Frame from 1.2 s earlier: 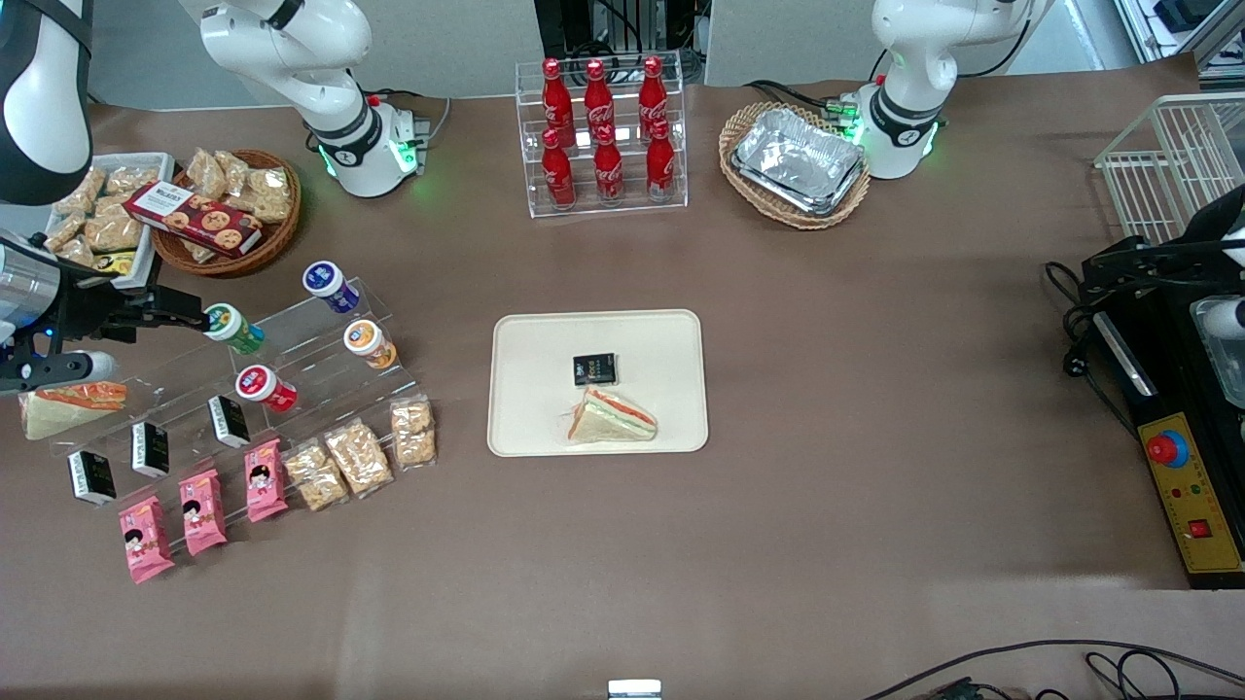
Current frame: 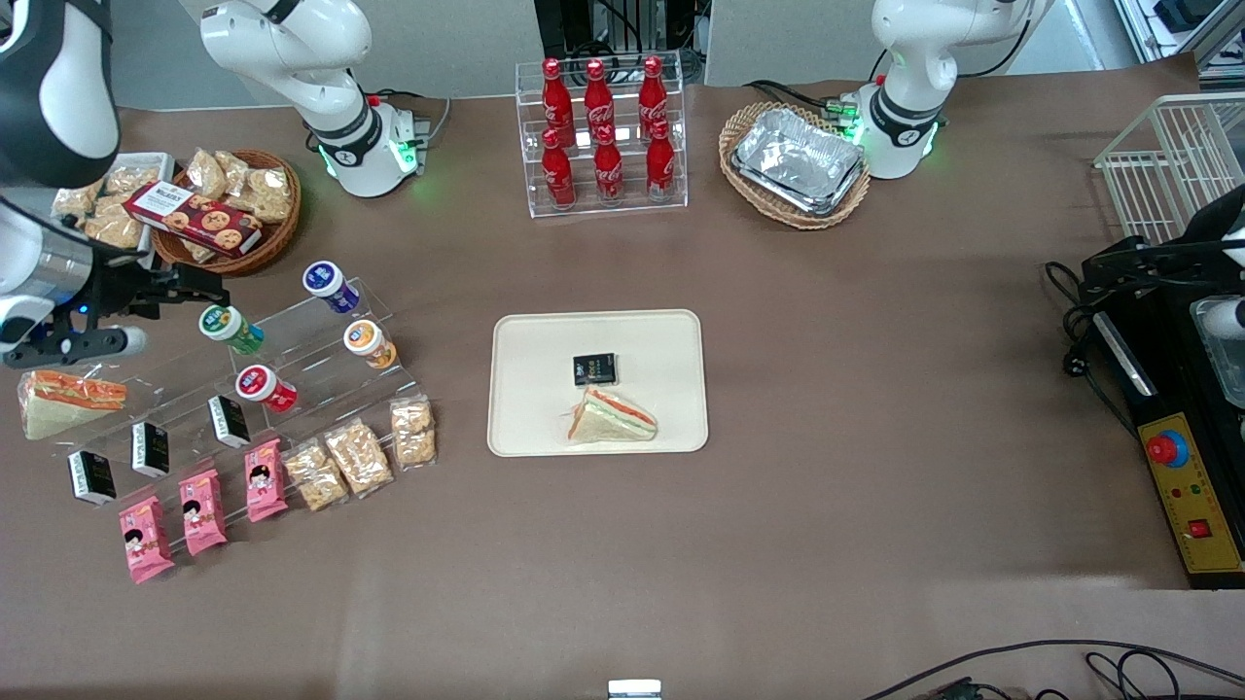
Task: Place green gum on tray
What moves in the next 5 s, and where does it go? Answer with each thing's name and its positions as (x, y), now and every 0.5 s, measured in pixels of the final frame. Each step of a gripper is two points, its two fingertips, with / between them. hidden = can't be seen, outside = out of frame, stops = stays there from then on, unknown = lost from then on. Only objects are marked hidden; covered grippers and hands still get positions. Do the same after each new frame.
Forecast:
green gum bottle: (231, 329) (231, 329) (231, 329) (231, 329) (224, 332) (174, 321) (168, 298) (321, 312) (444, 326) (508, 337) (519, 352)
black robot gripper: (228, 296)/(224, 280) (229, 297)/(223, 278) (236, 304)/(229, 281) (241, 319)/(245, 299) (231, 326)/(240, 309) (181, 315)/(191, 297) (172, 290)/(186, 273) (324, 313)/(340, 290) (447, 332)/(462, 305) (512, 346)/(526, 318) (525, 360)/(540, 333)

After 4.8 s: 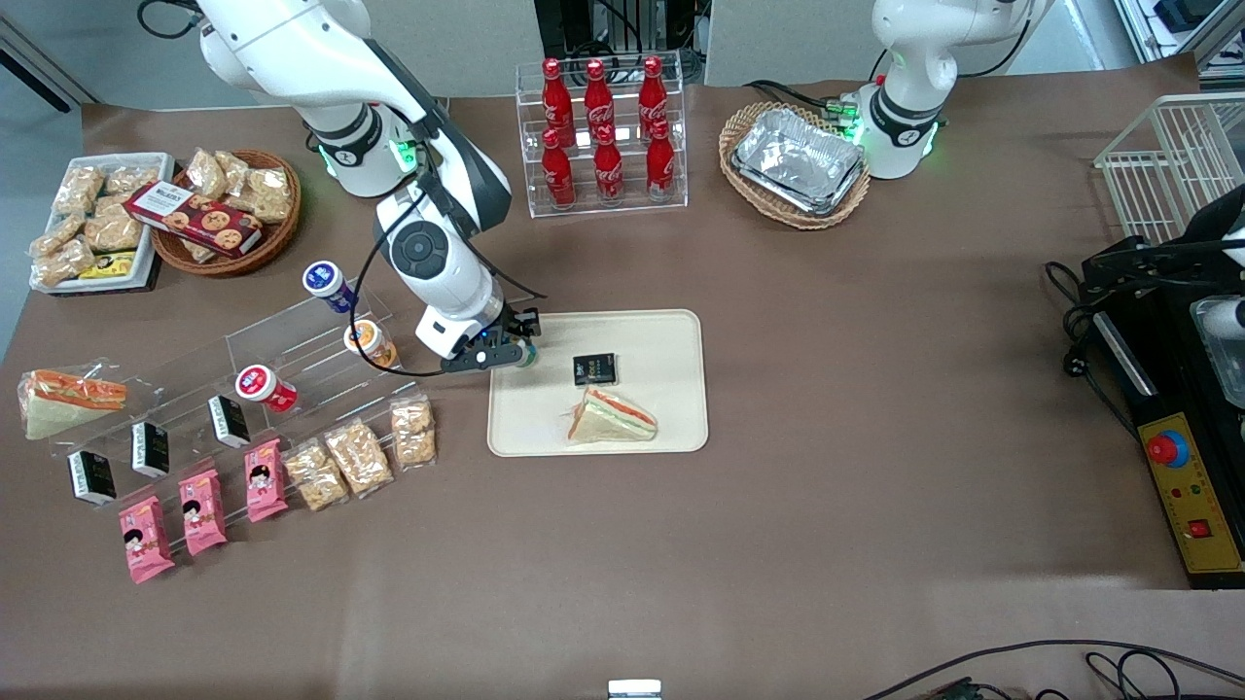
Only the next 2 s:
black robot gripper: (525, 358)/(539, 331) (525, 363)/(541, 338) (439, 345)/(447, 321) (344, 325)/(345, 302) (250, 305)/(242, 283)

